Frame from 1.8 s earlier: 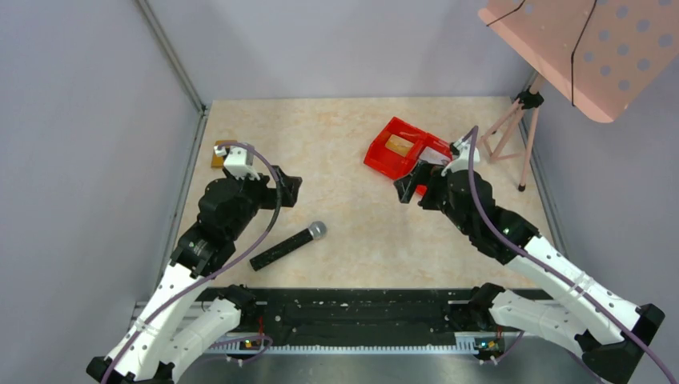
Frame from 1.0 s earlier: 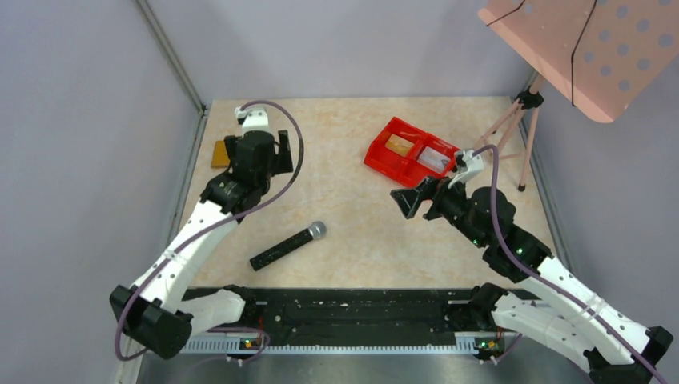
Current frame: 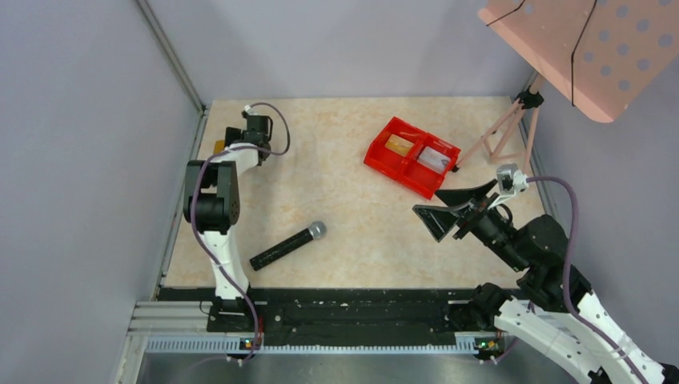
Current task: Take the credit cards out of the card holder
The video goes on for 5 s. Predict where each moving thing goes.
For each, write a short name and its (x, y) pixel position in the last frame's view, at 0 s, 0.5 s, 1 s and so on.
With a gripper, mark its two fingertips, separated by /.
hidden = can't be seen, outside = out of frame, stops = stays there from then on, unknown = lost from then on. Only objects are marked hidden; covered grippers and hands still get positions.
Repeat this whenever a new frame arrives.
mustard yellow card holder: (224, 154) (224, 154) (224, 154) hidden hidden (317, 159) (343, 163) (372, 199) (378, 223) (381, 238) (382, 239)
robot's left gripper: (222, 156)/(243, 160) (221, 153)/(237, 157) (221, 160)/(233, 163) (226, 163)/(226, 163) (246, 154)/(246, 154) (296, 162)/(296, 162) (335, 165)/(335, 165) (363, 212)/(363, 212) (374, 237)/(382, 239) (349, 197)/(367, 198) (359, 234)/(372, 235)
robot's right gripper: (415, 205)/(434, 192) (417, 203)/(437, 190) (424, 202)/(442, 189) (436, 202)/(453, 188) (439, 201)/(457, 191) (443, 201)/(464, 197) (436, 210)/(458, 208) (430, 223)/(451, 226) (439, 224)/(460, 230) (426, 229)/(442, 237) (407, 237)/(415, 241)

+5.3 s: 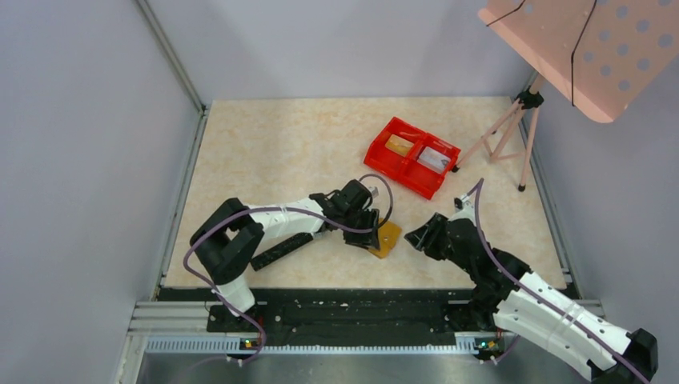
robot's left gripper: (369, 248)/(379, 249) (369, 254)/(381, 255) (362, 240)/(374, 241) (376, 262)/(387, 263) (325, 207)/(351, 208) (279, 206)/(307, 204) (273, 209)/(301, 206) (284, 214)/(311, 213) (306, 220)/(331, 220) (327, 230)/(350, 232) (348, 234)/(370, 236)
robot's right gripper: (407, 236)/(414, 239) (410, 239)/(418, 241) (407, 236)/(417, 238) (405, 239)/(415, 241) (396, 234)/(405, 235) (382, 235)/(390, 234) (383, 237)/(391, 236) (387, 235)/(387, 235) (392, 234)/(392, 234) stops

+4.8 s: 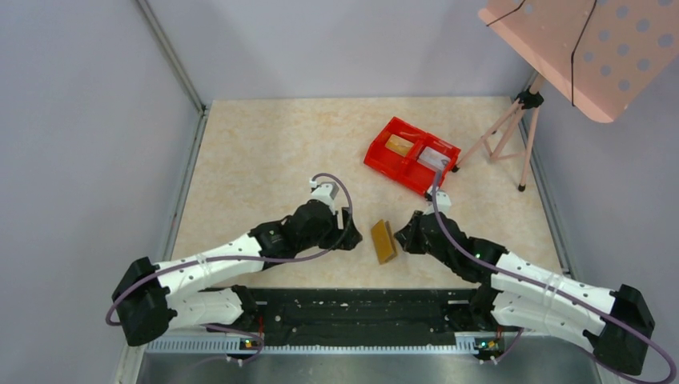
mustard yellow card holder: (383, 241) (385, 242) (387, 244) (390, 247) (395, 253) (397, 254) (399, 254) (401, 254) (393, 255) (388, 256) (388, 257)
robot's left gripper: (339, 235)/(361, 237) (364, 224)/(388, 226) (371, 230)/(378, 231) (370, 237)/(370, 237) (375, 240)/(375, 240) (364, 241)/(372, 242) (375, 240)/(382, 240) (381, 237)/(388, 237) (384, 241)/(386, 241) (366, 261)/(368, 261) (365, 260)/(367, 260)
robot's right gripper: (396, 234)/(396, 234) (397, 236)/(397, 236) (402, 235)/(402, 235) (419, 240)/(423, 241) (406, 232)/(417, 234) (405, 251)/(414, 252) (403, 253)/(410, 254) (390, 250)/(393, 250) (385, 258)/(387, 258) (393, 248)/(399, 249) (397, 248)/(404, 249)

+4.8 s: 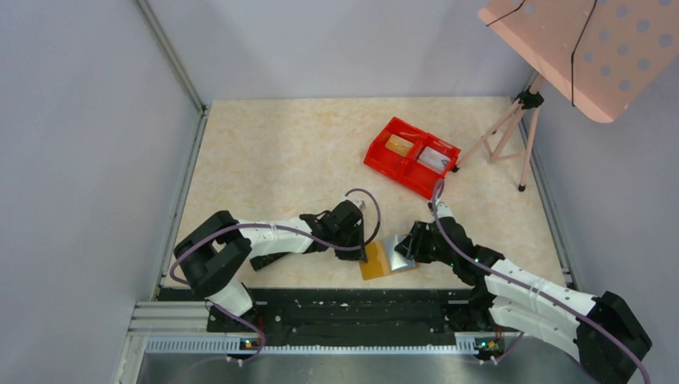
robot's right gripper: (396, 247)/(404, 248) (395, 247)/(406, 249) (393, 249)/(401, 250) (382, 252)/(386, 252) (388, 246)/(399, 247) (395, 249)/(408, 251) stops

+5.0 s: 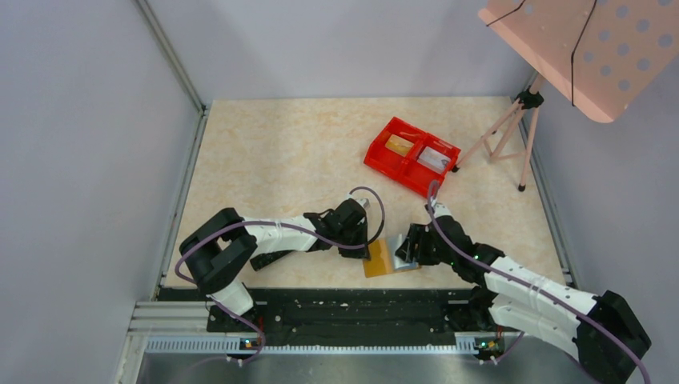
robot's left gripper: (368, 258)/(370, 258) (368, 258)/(370, 258) (368, 258)/(370, 258) (368, 258)/(370, 258) (368, 258)/(370, 258) (368, 258)/(370, 258) (367, 257)/(369, 257) (360, 238)/(364, 237) (374, 238)/(377, 238) (381, 237)/(385, 237) (374, 244)/(377, 244)
robot's right gripper: (397, 252)/(411, 253) (392, 253)/(404, 254) (386, 252)/(397, 254) (397, 249)/(411, 251) (396, 251)/(410, 253) (388, 254)/(399, 256) (381, 250)/(390, 252) (380, 251)/(385, 252) (377, 258)/(380, 259) stops

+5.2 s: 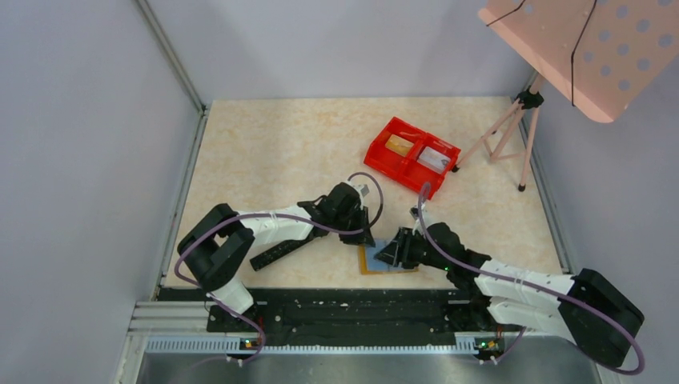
robot's right gripper: (375, 256)/(382, 256) (390, 252)/(401, 253) (397, 253)/(409, 255) (397, 251)/(410, 252) (394, 252)/(406, 253) (382, 250)/(392, 251) (395, 247)/(408, 248) (396, 249)/(409, 250) (388, 247)/(400, 247) (380, 253)/(390, 254) (378, 251)/(386, 252)

